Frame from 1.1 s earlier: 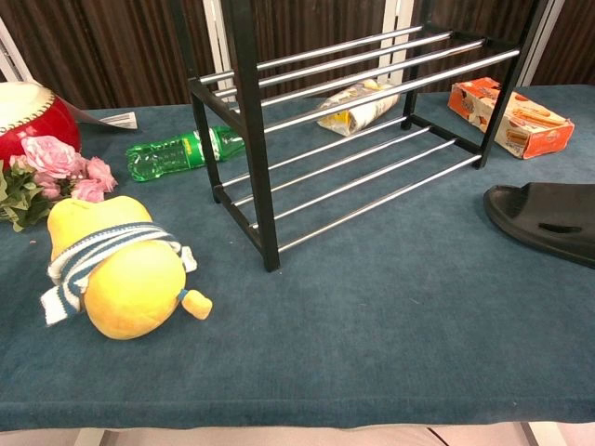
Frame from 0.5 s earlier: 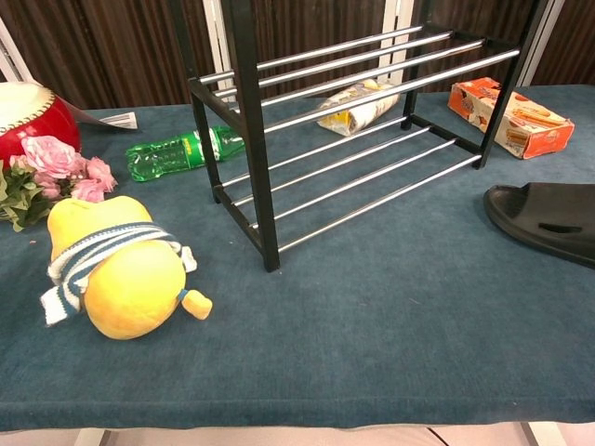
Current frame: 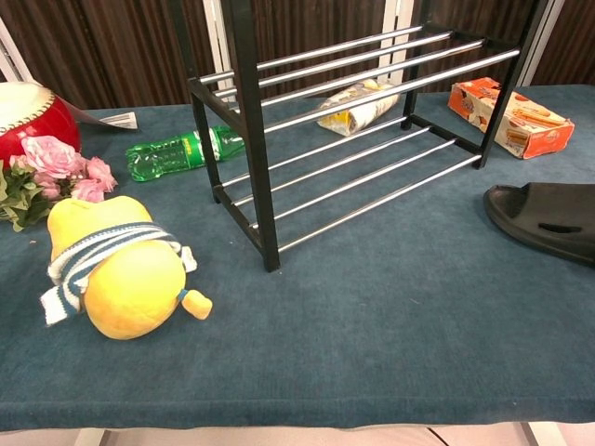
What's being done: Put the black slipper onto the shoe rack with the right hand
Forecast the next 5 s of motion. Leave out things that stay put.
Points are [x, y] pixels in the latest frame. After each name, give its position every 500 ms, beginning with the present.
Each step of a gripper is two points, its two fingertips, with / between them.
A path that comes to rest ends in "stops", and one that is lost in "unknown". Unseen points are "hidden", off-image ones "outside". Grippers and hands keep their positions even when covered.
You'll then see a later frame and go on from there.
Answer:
black slipper: [578, 224] [578, 220] [581, 182] [551, 97] [512, 34] [467, 22] [438, 31] [420, 34] [418, 38] stops
robot gripper: outside outside outside [558, 136]/[584, 81] [504, 56]/[529, 10] [438, 41]/[464, 4] [405, 53]/[431, 12] [387, 56]/[414, 14] [386, 61]/[417, 12] [388, 68]/[428, 4] [429, 85]/[472, 9]

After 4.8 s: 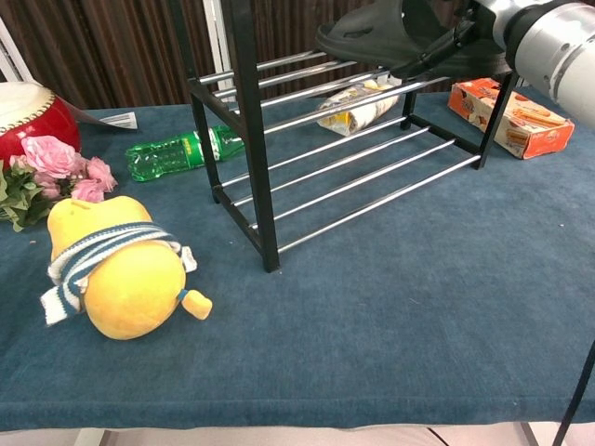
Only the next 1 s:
robot gripper: [391, 73]/[435, 3] [485, 103]/[528, 19] outside

